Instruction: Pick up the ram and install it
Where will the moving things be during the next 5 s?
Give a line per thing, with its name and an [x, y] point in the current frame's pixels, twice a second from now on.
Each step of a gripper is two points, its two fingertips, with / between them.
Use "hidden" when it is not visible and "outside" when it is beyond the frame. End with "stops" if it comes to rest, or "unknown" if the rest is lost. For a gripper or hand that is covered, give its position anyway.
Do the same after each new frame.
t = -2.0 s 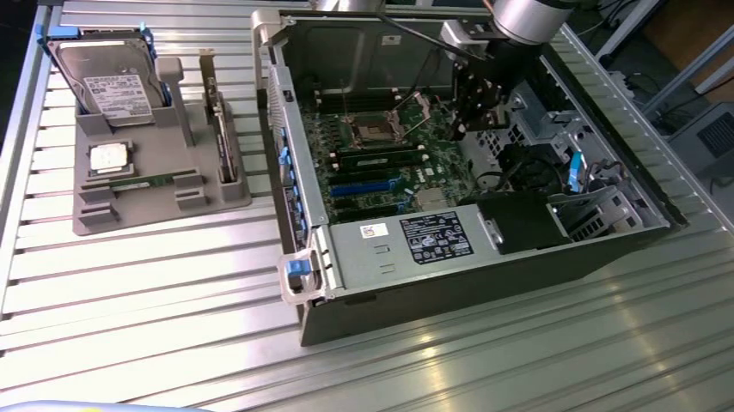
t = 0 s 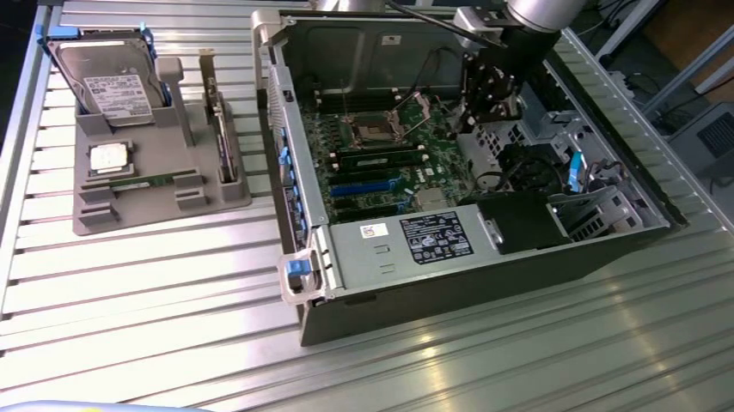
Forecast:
black robot gripper: [454, 132]/[458, 134] [444, 135]/[448, 138] [435, 139]/[438, 141] [426, 143]/[429, 145] [423, 146]/[426, 148] [420, 149]/[423, 151] [418, 151]/[421, 153] [417, 153]/[420, 155] [419, 151]/[422, 153] [415, 147]/[419, 149] [409, 145]/[413, 147]

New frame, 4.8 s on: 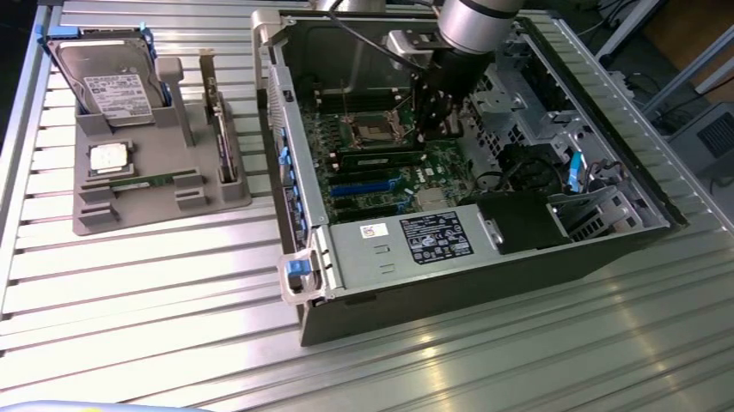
black robot gripper: [412, 144]/[415, 147] [406, 147]/[409, 149] [394, 148]/[397, 150] [379, 149]/[382, 152] [367, 152]/[370, 155] [359, 154]/[362, 156] [355, 155]/[359, 157] [354, 157]/[358, 159] [355, 156]/[359, 158] [363, 155]/[366, 157] [380, 152]/[384, 154]

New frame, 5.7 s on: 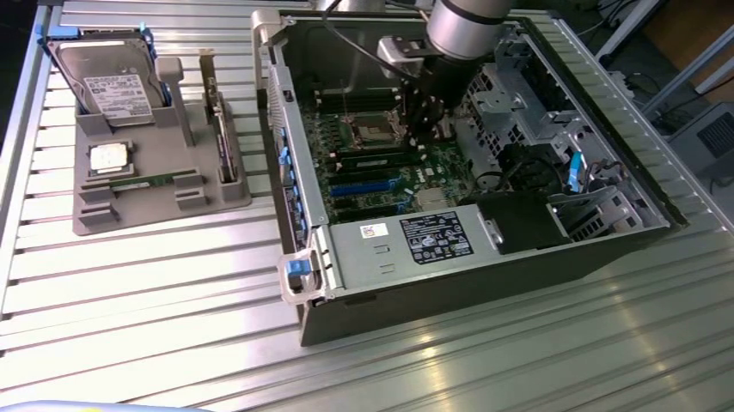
black robot gripper: [405, 149]/[408, 151] [415, 147]/[419, 149] [429, 144]/[432, 146] [439, 140]/[443, 142] [450, 133]/[453, 135] [454, 126]/[457, 128] stops

